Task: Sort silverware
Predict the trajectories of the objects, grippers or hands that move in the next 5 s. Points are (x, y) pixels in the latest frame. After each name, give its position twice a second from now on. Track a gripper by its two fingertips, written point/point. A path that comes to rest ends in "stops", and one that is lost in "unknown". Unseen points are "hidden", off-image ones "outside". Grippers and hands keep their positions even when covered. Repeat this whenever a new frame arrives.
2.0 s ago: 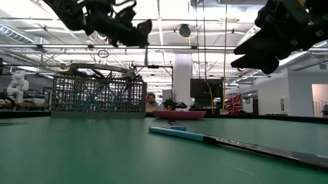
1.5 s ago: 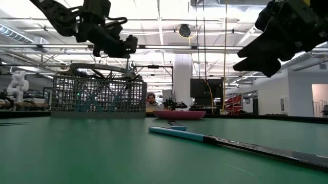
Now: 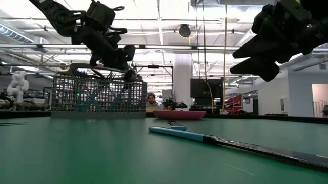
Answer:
robot's left gripper: (124, 68)/(128, 67) (123, 43)/(128, 42) (141, 18)/(144, 14) (164, 10)/(166, 5) (183, 16)/(184, 12) (191, 28)/(190, 24) (191, 20)/(190, 17) (189, 19)/(187, 15) (188, 10)/(186, 6) outside (239, 19)/(239, 15)
robot's right gripper: (233, 56)/(231, 70) (233, 56)/(231, 70) (229, 44)/(226, 59) (228, 35)/(224, 52) (224, 33)/(221, 49) (220, 29)/(218, 47) (231, 9)/(224, 36) (231, 25)/(225, 53) outside/(241, 27) outside outside

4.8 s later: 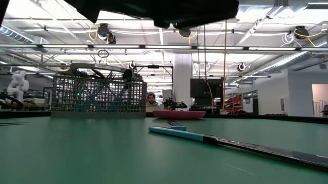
blue-handled knife: hidden hidden hidden hidden hidden hidden hidden hidden hidden (285, 28) (232, 32)
robot's left gripper: (238, 11)/(238, 6) (239, 20)/(238, 16) (238, 21)/(238, 17) (238, 22)/(238, 18) (238, 22)/(237, 18) (238, 22)/(237, 18) (238, 23)/(237, 19) (238, 22)/(238, 18) outside outside (217, 21)/(221, 10)
robot's right gripper: outside outside outside outside outside outside outside outside outside (274, 20)/(274, 21) (230, 29)/(230, 30)

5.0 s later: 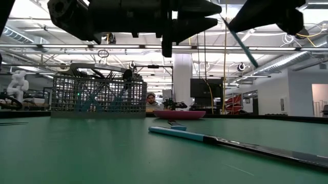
blue-handled knife: (232, 32) (226, 38) (223, 41) (221, 43) (217, 44) (210, 44) (206, 50) (198, 50) (162, 40) (142, 45) (140, 66)
robot's left gripper: (217, 21)/(221, 10) (212, 30)/(216, 21) (206, 35)/(211, 27) (203, 37)/(209, 29) (203, 34)/(209, 26) (200, 38)/(206, 31) (203, 33)/(203, 32) (202, 32)/(202, 32) (161, 22)/(161, 22) (143, 39)/(143, 39) (144, 59)/(144, 59)
robot's right gripper: (230, 29)/(230, 30) (224, 39)/(224, 39) (223, 39)/(224, 39) (220, 42)/(220, 42) (216, 45)/(216, 45) (209, 44)/(210, 44) (207, 45)/(207, 45) (209, 35)/(213, 38) (236, 39)/(240, 45) (234, 41)/(238, 46) (229, 44)/(234, 48)

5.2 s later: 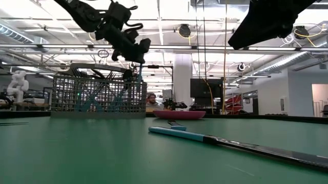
blue-handled knife: (140, 73) (141, 74) (138, 89) stops
blue-handled knife: (176, 125) (176, 125) (176, 125) (176, 125) (176, 125) (176, 125) (176, 125) (176, 125) (176, 125) (183, 116) (200, 92)
robot's left gripper: (144, 61)/(144, 61) (143, 62)/(144, 62) (142, 61)/(143, 60) (135, 37)/(136, 37) (148, 18)/(148, 16) (153, 40)/(151, 38) (131, 74)/(129, 73) (127, 55)/(125, 54) stops
robot's right gripper: (230, 44)/(234, 48) (229, 44)/(234, 48) (229, 44)/(234, 48) (229, 44)/(234, 48) (220, 27)/(223, 36) (225, 52)/(226, 61) (162, 90)/(173, 96) (166, 116)/(178, 117) (168, 122)/(181, 123) (172, 133)/(181, 132) (187, 122)/(187, 122)

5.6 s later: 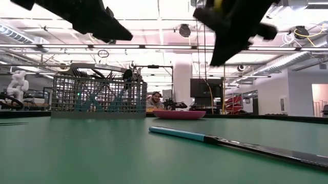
blue-handled knife: (221, 64) (221, 39) (221, 36) (212, 31) (205, 26) (202, 25) (197, 27) (193, 28) (190, 36) (176, 39) (148, 34)
robot's left gripper: (132, 38)/(130, 37) (147, 5)/outside (159, 23)/(159, 10) (168, 23)/(169, 1) (173, 28)/(175, 7) (173, 33)/(176, 13) (178, 24)/(181, 3) (176, 28)/(180, 11) (177, 22)/(177, 21) (176, 27)/(176, 27) (147, 16)/(147, 16)
robot's right gripper: (215, 66)/(215, 66) (214, 39)/(214, 39) (212, 36)/(212, 36) (204, 31)/(204, 31) (197, 25)/(197, 25) (194, 25)/(194, 25) (188, 26)/(188, 26) (187, 26)/(187, 26) (181, 27)/(182, 27) (192, 4)/(199, 10) (235, 12)/(241, 14)

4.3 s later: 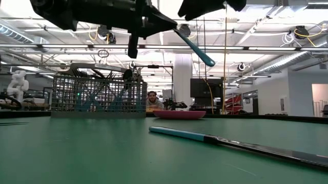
blue-handled knife: (188, 41) (159, 36) (141, 41) (139, 59) (139, 75) (140, 80) (140, 85) (140, 89) stops
robot's left gripper: (176, 24)/(176, 24) (163, 19)/(163, 19) (136, 25)/(136, 25) (140, 49)/(140, 49) (142, 64)/(142, 64) (139, 67)/(141, 66) (135, 52)/(138, 51) (136, 34)/(139, 32) (149, 11)/(150, 4) (156, 20)/(154, 10) (108, 45)/(98, 41)
robot's right gripper: (180, 17)/(186, 20) outside/(232, 3) (235, 23)/(243, 24) (237, 37)/(243, 36) (239, 53)/(245, 55) (231, 43)/(235, 47) (231, 43)/(235, 48) (224, 28)/(226, 36) (215, 25)/(217, 36) (198, 14)/(200, 34) (184, 105)/(199, 109)

